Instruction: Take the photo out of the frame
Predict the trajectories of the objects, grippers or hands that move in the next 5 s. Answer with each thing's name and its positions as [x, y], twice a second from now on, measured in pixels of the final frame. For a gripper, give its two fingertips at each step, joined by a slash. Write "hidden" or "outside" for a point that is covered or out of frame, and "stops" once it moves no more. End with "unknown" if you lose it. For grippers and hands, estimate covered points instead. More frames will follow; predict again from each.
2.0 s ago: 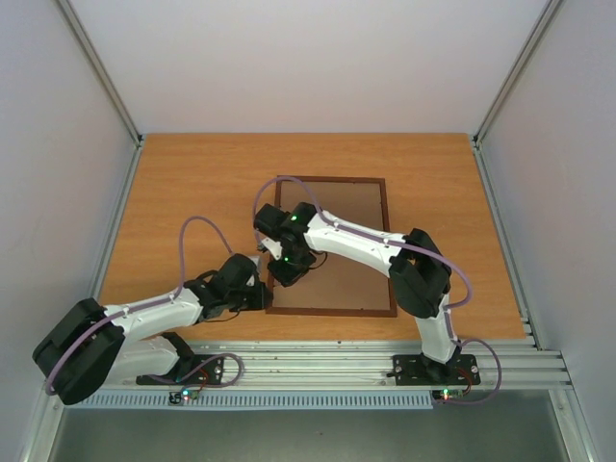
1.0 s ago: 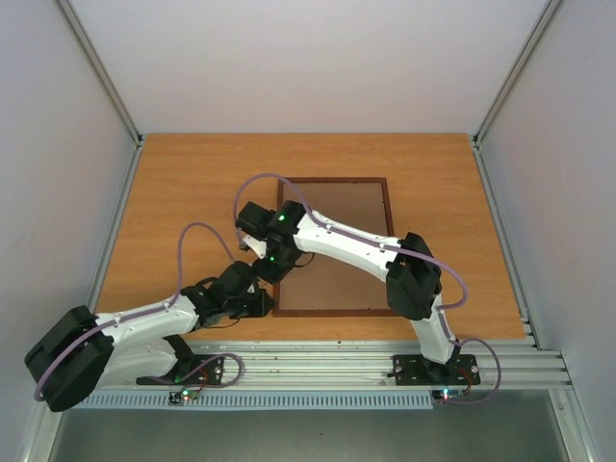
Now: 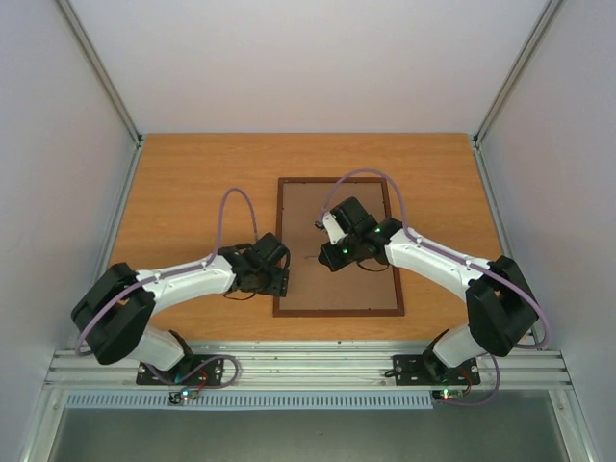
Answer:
brown wooden picture frame: [337, 245] [337, 245] [337, 245] [337, 245] [337, 245] [333, 253] [328, 263] [324, 267] stops
thin clear-handled screwdriver: [321, 257] [318, 258] [316, 259] [319, 256] [323, 254] [322, 252] [317, 249] [307, 242] [300, 237] [297, 233] [294, 230]
robot's left gripper: [264, 281]/[289, 285] [271, 286]/[285, 288] [263, 296]/[275, 297] [266, 271]/[287, 274] [269, 252]/[288, 255] [276, 259]/[283, 260] [264, 276]/[269, 277] [260, 277]/[269, 278] [257, 252]/[271, 252] [265, 241]/[273, 241] [268, 240]/[272, 240]
robot's right gripper: [320, 260]/[322, 257] [321, 262]/[323, 259] [316, 262]/[318, 259] [317, 261]/[320, 258] [323, 257]/[326, 254] [323, 256]/[326, 253] [319, 255]/[321, 252] [309, 250]/[311, 247] [299, 234]/[301, 231] [297, 232]/[298, 229] [294, 233]/[296, 230]

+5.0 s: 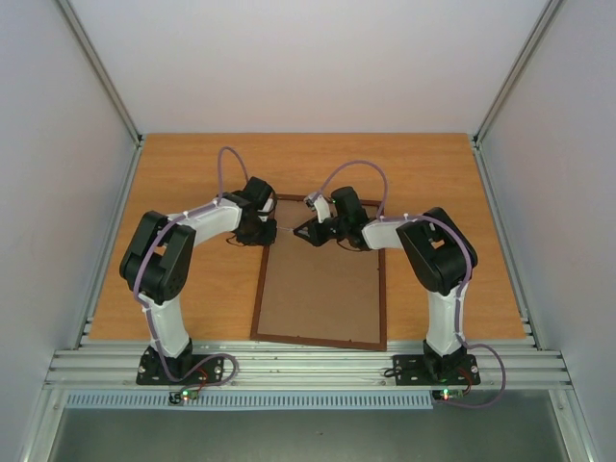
brown wooden picture frame: [322, 269] [321, 268] [323, 268] [333, 270] [341, 271] stops
thin clear-handled screwdriver: [295, 230] [293, 228] [292, 224] [291, 218] [289, 213] [301, 215] [311, 220] [310, 224] stops
robot's left gripper: [268, 240]/[272, 240] [267, 239]/[271, 239] [269, 239]/[273, 239] [277, 241]/[281, 242] [286, 244]/[290, 244] [286, 247]/[294, 247] [282, 244]/[292, 244] [283, 247]/[289, 246] stops
robot's right gripper: [294, 233]/[296, 230] [292, 231]/[294, 228] [292, 226]/[293, 224] [293, 222]/[295, 220] [282, 215]/[284, 212] [290, 216]/[292, 213] [312, 220]/[314, 217] [308, 221]/[310, 218] stops

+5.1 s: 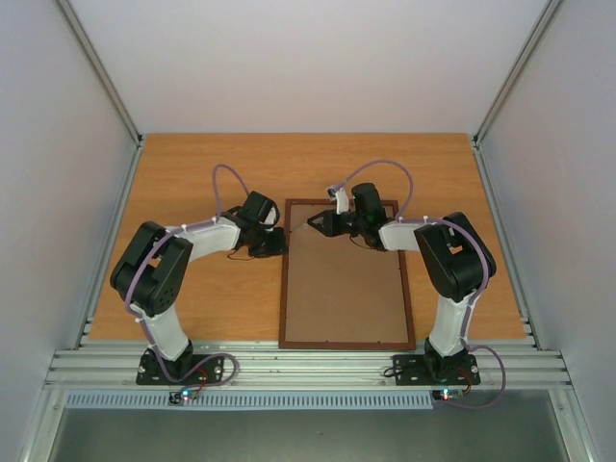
brown wooden picture frame: [345, 273] [347, 251] [343, 239] [336, 234] [334, 232] [337, 235] [337, 245] [335, 254] stops
thin clear-handled screwdriver: [307, 223] [296, 221] [291, 221] [290, 223] [287, 224] [288, 224] [286, 226] [290, 228] [295, 233] [288, 239] [291, 239]
robot's left gripper: [286, 249]/[289, 249] [287, 247]/[290, 246] [274, 249]/[281, 247] [254, 236]/[261, 231] [255, 229]/[261, 225] [260, 224]/[263, 222] [261, 222]/[266, 221] [254, 232]/[263, 229] [248, 237]/[262, 226] [269, 237]/[275, 228] [276, 222]/[276, 222]
robot's right gripper: [307, 223]/[309, 221] [296, 219]/[298, 217] [283, 227]/[285, 224] [291, 225]/[293, 222] [288, 226]/[290, 223] [289, 224]/[290, 222] [285, 226]/[286, 223] [286, 232]/[288, 228] [297, 236]/[300, 232] [291, 242]/[294, 239] [295, 242]/[298, 238]

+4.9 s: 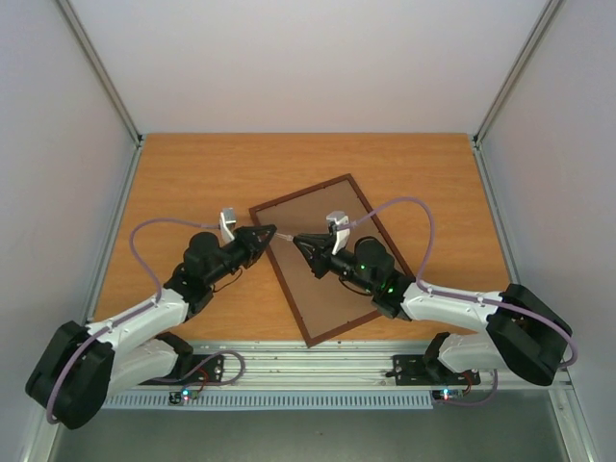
thin clear-handled screwdriver: [290, 238] [295, 242] [293, 246] [291, 250] [291, 251] [292, 250] [291, 250] [291, 251] [293, 251] [299, 243] [306, 235]
robot's left gripper: [276, 228]/[277, 226] [279, 222]/[279, 221] [278, 227]/[278, 227] [277, 231]/[277, 231] [278, 232]/[278, 232] [279, 230]/[279, 230] [278, 237]/[278, 237] [277, 234]/[277, 234] [277, 235]/[277, 234] [260, 239]/[273, 224] [263, 258]/[285, 246]
robot's right gripper: [294, 240]/[297, 237] [298, 247]/[304, 240] [300, 256]/[307, 237] [300, 269]/[304, 253] [299, 267]/[302, 255] [299, 261]/[301, 254] [300, 260]/[302, 251] [299, 262]/[301, 254] [301, 262]/[302, 257] [308, 258]/[309, 254] [320, 249]/[321, 245]

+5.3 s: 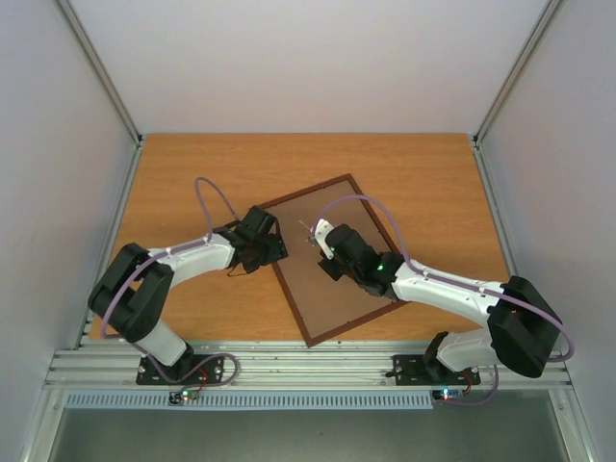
brown wooden picture frame: [333, 256] [333, 256] [330, 274] stops
thin clear-handled screwdriver: [311, 232] [313, 231] [306, 236] [300, 239] [291, 238] [290, 236] [290, 236] [290, 236] [289, 235] [286, 230] [283, 227]
robot's left gripper: [265, 258]/[288, 249] [273, 260]/[280, 259] [270, 257]/[275, 257] [266, 256]/[276, 256] [262, 246]/[274, 244] [268, 246]/[273, 245] [270, 246]/[273, 245] [270, 246]/[273, 245] [271, 245]/[274, 244] stops
robot's right gripper: [324, 247]/[326, 243] [325, 246]/[327, 242] [318, 250]/[319, 246] [312, 250]/[312, 246] [306, 247]/[306, 243] [303, 245]/[303, 241] [303, 245]/[303, 241] [303, 244]/[303, 240] [301, 242]/[301, 238] [289, 232]/[289, 228] [280, 227]/[279, 223]

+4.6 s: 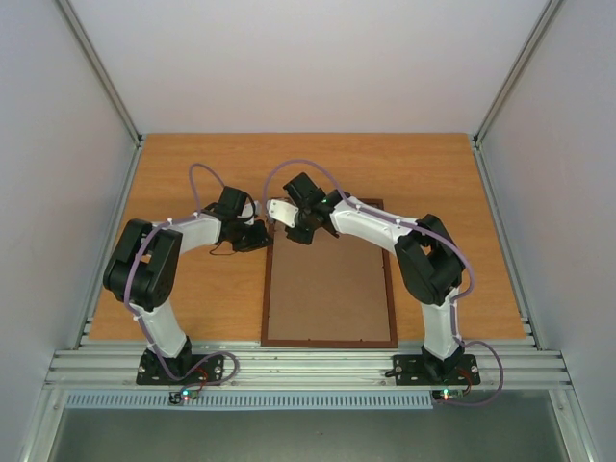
brown wooden picture frame: [328, 271] [328, 271] [328, 271] [330, 274] [330, 274] [330, 274] [330, 274] [324, 268] [316, 255] [318, 246] [318, 246]
thin clear-handled screwdriver: [286, 229] [282, 227] [282, 226] [289, 227] [308, 230] [326, 232] [328, 232] [329, 232] [333, 233] stops
robot's left gripper: [271, 242]/[274, 241] [273, 241]/[276, 240] [273, 241]/[276, 241] [273, 245]/[276, 244] [259, 238]/[276, 237] [263, 227]/[283, 228] [267, 227]/[281, 228] [266, 224]/[270, 224] [240, 235]/[243, 233] [242, 255]/[246, 250] [215, 242]/[238, 231]
robot's right gripper: [288, 231]/[287, 227] [279, 227]/[278, 223] [277, 226]/[276, 222] [279, 220]/[278, 215] [318, 232]/[319, 227] [331, 237]/[333, 233] stops

